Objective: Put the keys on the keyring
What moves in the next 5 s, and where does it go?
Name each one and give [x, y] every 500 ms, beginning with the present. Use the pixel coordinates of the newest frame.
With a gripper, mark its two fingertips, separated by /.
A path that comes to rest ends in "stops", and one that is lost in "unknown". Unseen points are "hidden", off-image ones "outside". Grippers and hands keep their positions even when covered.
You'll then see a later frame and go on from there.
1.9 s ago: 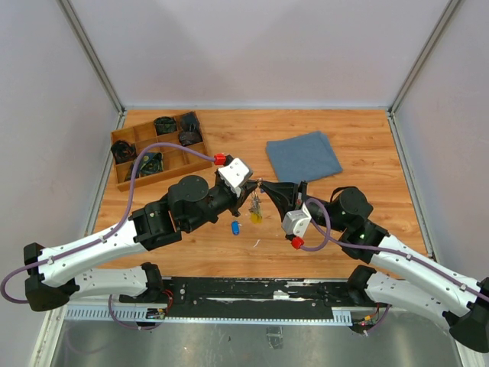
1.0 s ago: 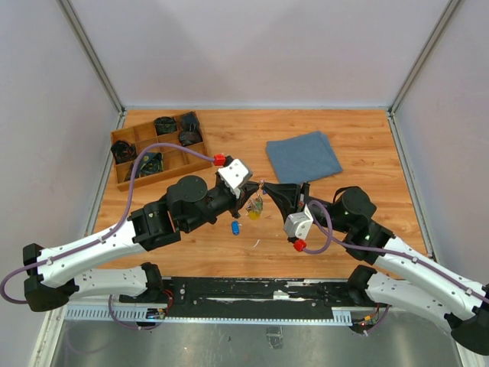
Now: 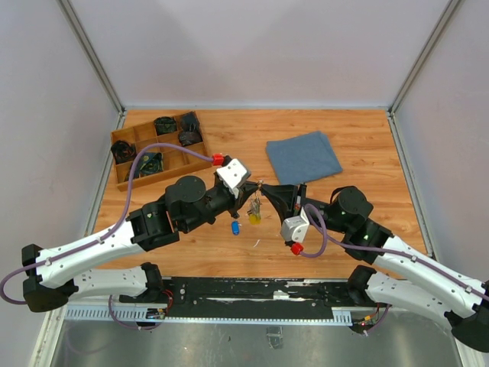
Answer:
keyring with yellow tag and keys: [255, 205] [257, 204] [257, 204] [257, 204] [257, 205] [260, 210] [261, 213] [263, 218] [251, 211] [245, 207] [246, 209]
key with blue tag: [264, 189] [264, 186] [265, 184] [267, 183] [268, 186] [270, 190] [269, 195] hidden [324, 229] stops
robot's left gripper: [258, 186]/[258, 186] [259, 186]/[259, 186] [260, 186]/[260, 186] [260, 186]/[260, 186] [260, 189]/[260, 189] [263, 193]/[263, 193] [266, 197]/[266, 197] [266, 202]/[266, 202] [255, 196]/[255, 196] [250, 190]/[250, 190] [250, 191]/[250, 191]
robot's right gripper: [260, 188]/[260, 187] [260, 185]/[260, 184] [265, 182]/[265, 181] [266, 181]/[266, 180] [268, 185]/[268, 184] [270, 191]/[270, 190] [267, 191]/[266, 190] [269, 187]/[269, 185] [303, 172]/[307, 168] [321, 213]/[332, 213] [313, 226]/[323, 225]

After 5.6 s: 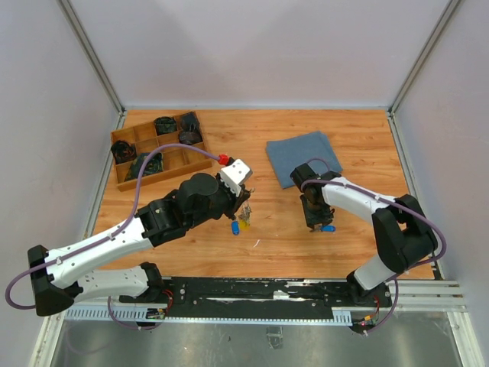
key with blue tag: [324, 229] [324, 229] [325, 228] [324, 227] [322, 229] [322, 229] [322, 229] [329, 224] [291, 222] [280, 226] [279, 230]
robot's right gripper: [315, 227]/[323, 226] [320, 227]/[325, 226] [322, 227]/[323, 227] [316, 224]/[317, 224] [319, 228]/[330, 227] [321, 232]/[328, 231] [324, 233]/[327, 232] [324, 229]/[325, 229] [296, 224]/[297, 223] [270, 229]/[271, 229] [282, 230]/[284, 230]

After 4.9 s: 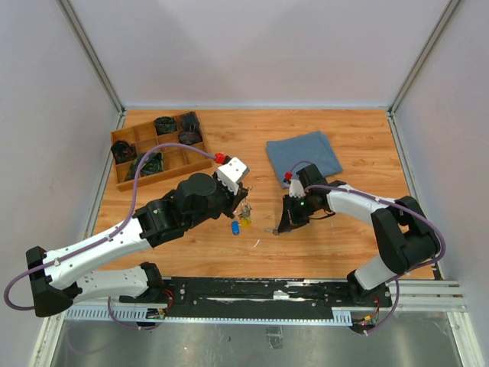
keyring with yellow tag and keys: [246, 209] [246, 209] [243, 206] [234, 209] [234, 210] [233, 209] [234, 209] [234, 210] stops
robot's left gripper: [247, 191]/[247, 191] [247, 191]/[247, 191] [244, 189]/[244, 189] [235, 190]/[235, 190] [233, 193]/[233, 193] [233, 193]/[233, 193] [234, 194]/[234, 194] [235, 194]/[235, 194] stops
robot's right gripper: [279, 231]/[280, 231] [295, 223]/[300, 223] [283, 221]/[294, 218] [271, 224]/[283, 223] [275, 227]/[285, 227] [278, 230]/[286, 229] [282, 229]/[283, 228] [274, 232]/[275, 232] [279, 228]/[280, 228] [281, 221]/[283, 218] [273, 220]/[283, 215]

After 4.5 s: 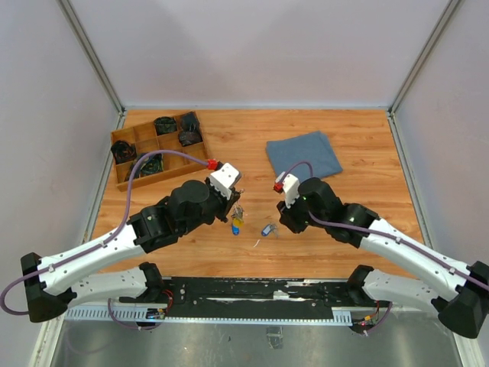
keyring with yellow tag and keys: [238, 210] [238, 209] [237, 209] [237, 209] [237, 210] [237, 210] [240, 208] [248, 204] [254, 201] [257, 202] [259, 203]
key with blue tag: [269, 229] [269, 230] [269, 230] [269, 227] [268, 215] [269, 207] [268, 202] [272, 193] [271, 186] [267, 185] [265, 186]
robot's left gripper: [239, 194]/[239, 194] [238, 193]/[238, 193] [237, 192]/[237, 192] [237, 192]/[237, 192] [237, 192]/[237, 192] [237, 192]/[237, 192] [240, 189]/[240, 189] [248, 186]/[248, 186] [256, 185]/[256, 185] [259, 183]/[259, 183] [260, 183]/[260, 183]
robot's right gripper: [281, 220]/[284, 216] [272, 220]/[282, 215] [271, 224]/[276, 222] [270, 223]/[274, 221] [271, 223]/[272, 222] [266, 206]/[267, 206] [269, 197]/[270, 197] [275, 191]/[275, 190] [273, 183]/[273, 182] [267, 182]/[268, 181] [265, 184]/[265, 183]

